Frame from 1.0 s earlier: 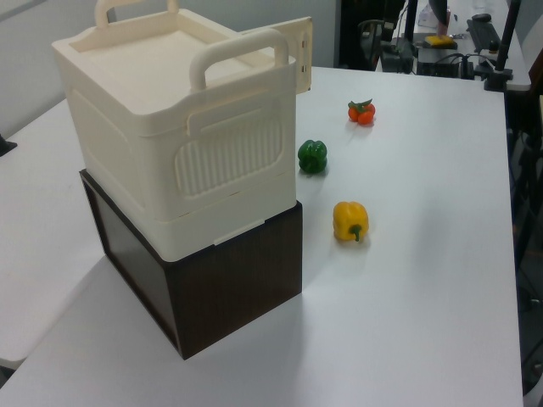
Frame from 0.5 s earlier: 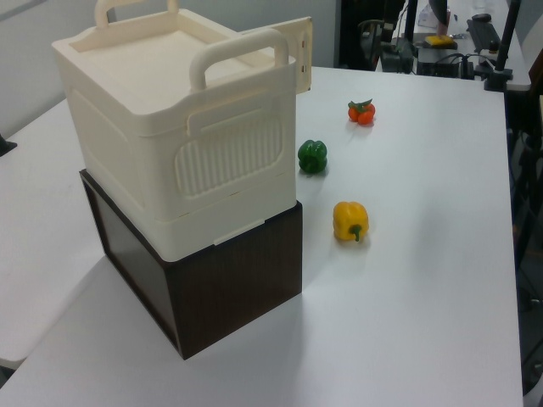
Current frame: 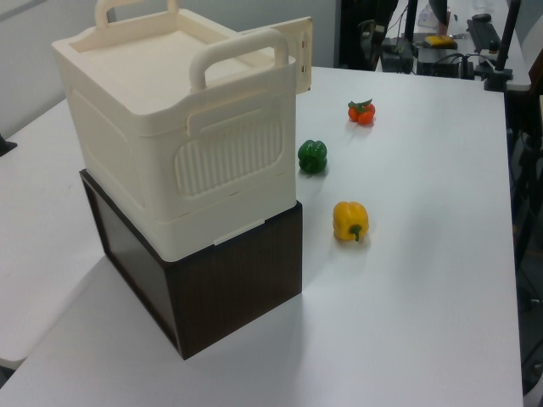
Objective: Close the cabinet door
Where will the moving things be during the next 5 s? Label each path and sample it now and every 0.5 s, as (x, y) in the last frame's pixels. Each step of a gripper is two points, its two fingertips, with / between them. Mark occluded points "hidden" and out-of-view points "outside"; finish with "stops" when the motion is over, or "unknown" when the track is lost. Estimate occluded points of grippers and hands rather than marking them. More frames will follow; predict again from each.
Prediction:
cream plastic cabinet door: (251, 67) (251, 67) (251, 67) (251, 67) (251, 67) (259, 72) (261, 74) (264, 82) (260, 89) (252, 97) (242, 101)
gripper: (378, 41)/(376, 45) (347, 21)/(347, 21) (309, 2)/(309, 1) (288, 21)/(287, 21) (281, 36)/(281, 36) (290, 56)/(290, 56) (302, 67)/(302, 67) (305, 75)/(304, 75) (300, 89)/(300, 88) (295, 101)/(295, 100) (277, 108)/(277, 108)

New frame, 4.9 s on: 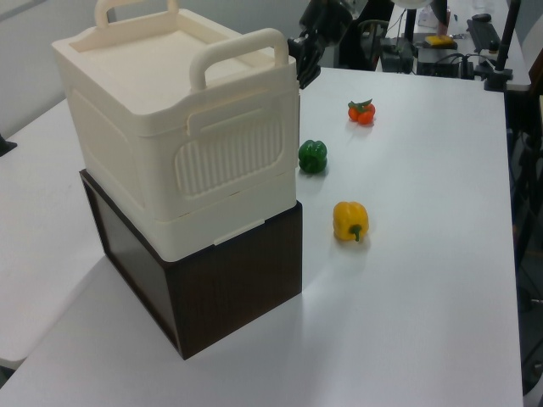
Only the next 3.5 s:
gripper: (279, 105)/(278, 105) (272, 113)/(272, 113) (265, 112)/(265, 112) (297, 130)/(296, 130) (364, 111)/(356, 119) (391, 75)/(376, 91) (395, 47)/(376, 59) (384, 45)/(375, 56)

